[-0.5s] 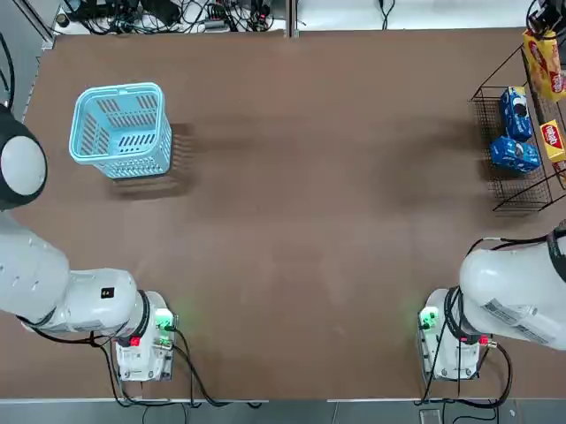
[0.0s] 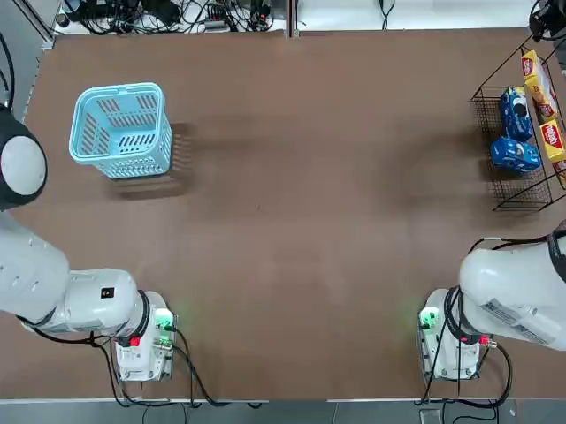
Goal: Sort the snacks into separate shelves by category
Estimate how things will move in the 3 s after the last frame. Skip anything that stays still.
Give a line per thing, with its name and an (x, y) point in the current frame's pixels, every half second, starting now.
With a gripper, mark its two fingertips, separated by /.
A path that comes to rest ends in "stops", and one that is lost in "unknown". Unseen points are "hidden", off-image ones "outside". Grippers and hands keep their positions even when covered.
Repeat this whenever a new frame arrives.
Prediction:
right gripper: (536, 41)/(563, 37) (518, 39)/(548, 34) (500, 34)/(533, 30) (484, 25)/(518, 24) (468, 16)/(504, 18) (491, 4)/(530, 7) (486, 6)/(523, 10)

